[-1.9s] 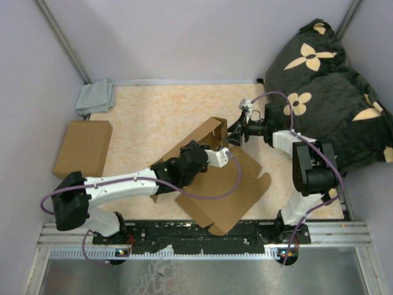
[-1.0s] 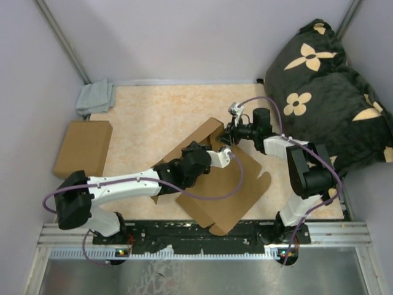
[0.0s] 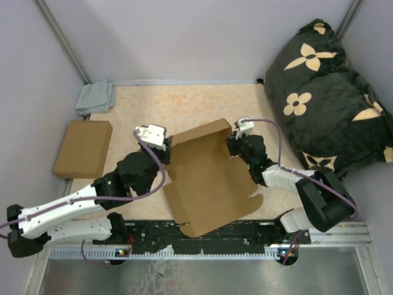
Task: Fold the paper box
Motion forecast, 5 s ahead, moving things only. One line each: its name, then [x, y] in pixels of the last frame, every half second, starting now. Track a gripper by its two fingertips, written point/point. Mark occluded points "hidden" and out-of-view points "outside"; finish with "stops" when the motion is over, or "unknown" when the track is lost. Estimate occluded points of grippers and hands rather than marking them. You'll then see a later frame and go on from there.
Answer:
brown cardboard box with lid flaps: [209, 178] [212, 175] [213, 179] [212, 181] [212, 183] [212, 184] [213, 185] [214, 186] [213, 186] [212, 185] [209, 184]
robot's left gripper: [165, 134]/[171, 136] [142, 134]/[153, 133] [142, 124]/[151, 121] [154, 147]/[162, 147] [158, 152]/[165, 153] [160, 151]/[167, 154] [165, 159]/[170, 162] [171, 158]/[176, 162] [178, 159]/[184, 162] [175, 155]/[183, 157] [179, 153]/[179, 153]
robot's right gripper: [227, 138]/[227, 138] [249, 145]/[249, 145] [248, 148]/[249, 148] [244, 149]/[244, 149] [243, 150]/[243, 150] [242, 150]/[242, 150] [242, 150]/[242, 150] [241, 150]/[241, 150] [241, 150]/[242, 150] [243, 151]/[243, 151] [244, 152]/[244, 152]

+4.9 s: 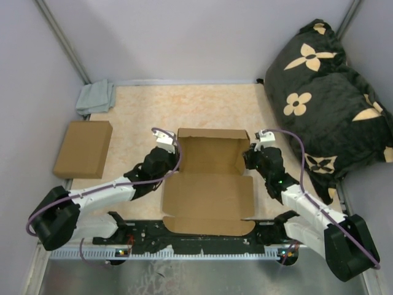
brown cardboard box with lid flaps: [210, 184] [206, 183] [208, 185] [208, 186] [211, 186] [214, 186] [217, 186] [217, 187] [217, 189] [213, 186] [196, 165]
robot's left gripper: [179, 153]/[180, 153] [177, 149]/[177, 149] [170, 156]/[171, 156] [173, 154]/[183, 154] [177, 156]/[183, 157] [181, 156]/[181, 156] [182, 158]/[184, 159] [177, 152]/[184, 154] [163, 153]/[170, 154] [158, 154]/[165, 155] [153, 153]/[161, 153]
robot's right gripper: [244, 152]/[244, 152] [241, 153]/[242, 153] [239, 153]/[239, 153] [239, 154]/[240, 153] [234, 155]/[240, 155] [242, 152]/[242, 152] [242, 152]/[244, 152] [235, 153]/[245, 153] [237, 152]/[249, 150] [242, 151]/[242, 151] [235, 143]/[235, 143]

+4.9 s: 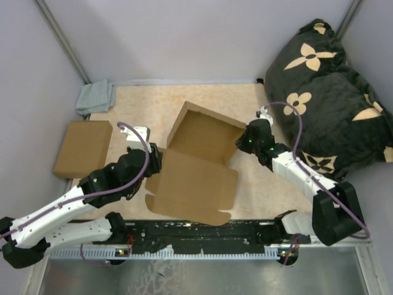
brown cardboard box with lid flaps: [198, 165] [183, 165] [185, 161] [185, 161] [184, 155] [183, 150] [192, 134] [192, 139] [192, 140] [192, 144] [191, 152]
robot's left gripper: [154, 153]/[161, 153] [151, 155]/[158, 155] [149, 156]/[156, 156] [146, 162]/[153, 163] [148, 164]/[155, 165] [149, 164]/[156, 165] [150, 164]/[157, 166] [149, 164]/[157, 165] [153, 165]/[161, 166] [155, 144]/[170, 143] [153, 146]/[164, 143]
robot's right gripper: [237, 142]/[237, 142] [218, 150]/[228, 161] [217, 128]/[231, 129] [209, 106]/[222, 102] [205, 124]/[216, 118] [221, 130]/[225, 130] [200, 164]/[219, 163] [214, 147]/[234, 146] [205, 158]/[219, 156] [216, 166]/[219, 166] [225, 167]/[225, 167]

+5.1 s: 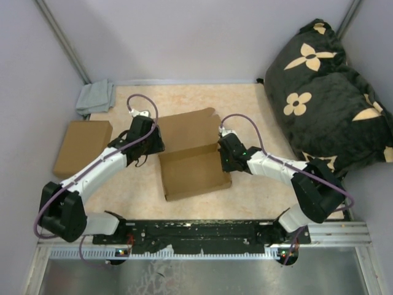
brown cardboard box with lid flaps: [191, 153] [193, 149] [195, 148] [194, 148] [193, 149] [192, 155] [187, 150] [187, 151] [188, 151] [192, 146] [196, 141]
robot's left gripper: [152, 148]/[163, 145] [150, 147]/[161, 144] [149, 137]/[159, 134] [160, 127]/[164, 126] [160, 128]/[160, 128] [160, 132]/[160, 132] [152, 133]/[152, 133] [153, 136]/[153, 136] [154, 135]/[154, 135] [155, 134]/[155, 134] [150, 119]/[160, 122]
robot's right gripper: [225, 166]/[225, 166] [228, 167]/[228, 167] [229, 167]/[229, 167] [229, 167]/[229, 167] [221, 169]/[235, 168] [226, 134]/[244, 131] [230, 134]/[249, 129] [228, 125]/[242, 121] [221, 120]/[228, 117] [220, 128]/[221, 128] [228, 118]/[228, 118]

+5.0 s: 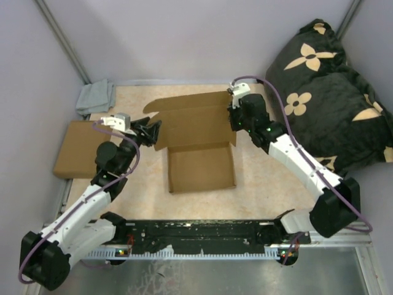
brown cardboard box with lid flaps: [196, 140] [199, 143] [199, 143] [198, 143] [197, 144] [195, 144] [194, 142] [196, 141] [199, 138] [199, 140] [202, 150]
robot's left gripper: [149, 117]/[159, 120] [152, 110]/[162, 112] [160, 110]/[169, 113] [153, 109]/[166, 112] [161, 114]/[162, 114] [161, 116]/[161, 116] [158, 118]/[158, 118] [161, 119]/[161, 119] [166, 112]/[166, 112] [170, 120]/[170, 120] [170, 134]/[171, 134]
robot's right gripper: [230, 117]/[230, 117] [236, 126]/[236, 126] [235, 125]/[235, 125] [234, 126]/[234, 126] [232, 128]/[232, 128] [228, 125]/[237, 122] [231, 129]/[233, 128] [231, 130]/[231, 130] [235, 119]/[235, 119] [234, 129]/[234, 129] [233, 138]/[234, 138]

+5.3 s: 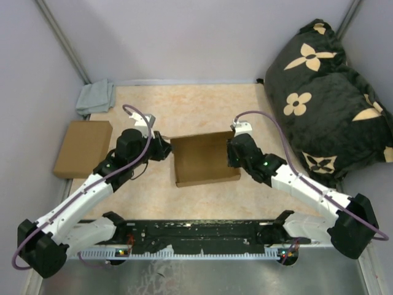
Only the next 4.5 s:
brown cardboard box with lid flaps: [206, 159] [204, 159] [205, 164] [205, 164] [206, 161] [202, 146] [201, 139] stops
robot's left gripper: [171, 146]/[173, 146] [163, 164]/[166, 164] [160, 167]/[162, 167] [166, 165]/[170, 165] [175, 159]/[179, 159] [173, 144]/[177, 144] [158, 138]/[170, 138] [160, 137]/[173, 136] [162, 138]/[174, 138] [166, 144]/[176, 144]
robot's right gripper: [228, 156]/[235, 155] [225, 178]/[240, 175] [217, 190]/[227, 183] [229, 164]/[247, 163] [222, 160]/[238, 158] [216, 146]/[232, 145] [220, 132]/[240, 132] [219, 146]/[239, 146] [215, 149]/[234, 149] [215, 154]/[234, 153]

